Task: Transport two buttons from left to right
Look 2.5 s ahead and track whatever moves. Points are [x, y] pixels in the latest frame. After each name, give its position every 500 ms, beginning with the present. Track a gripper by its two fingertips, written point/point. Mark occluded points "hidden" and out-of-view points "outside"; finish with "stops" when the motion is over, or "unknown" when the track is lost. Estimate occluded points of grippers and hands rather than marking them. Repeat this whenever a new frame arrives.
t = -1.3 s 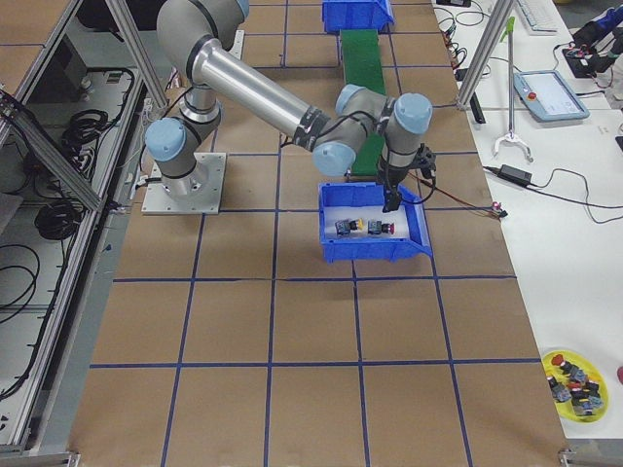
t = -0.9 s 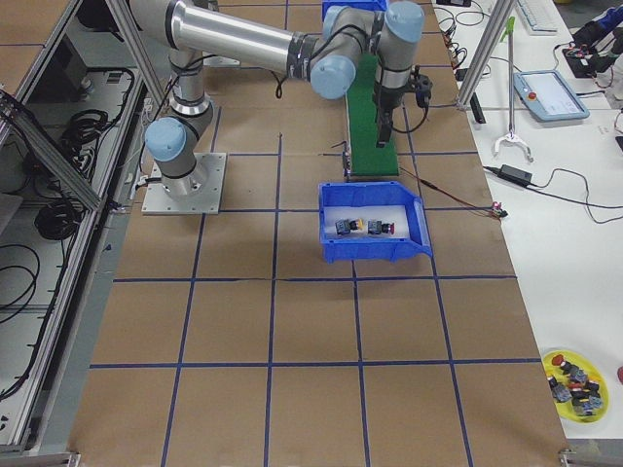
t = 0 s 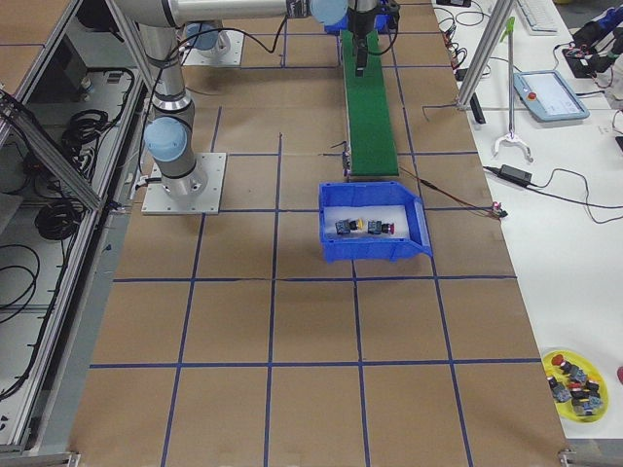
robot's right gripper: [356, 57]/[358, 76] [342, 60]/[344, 79] [335, 64]/[337, 83] stops

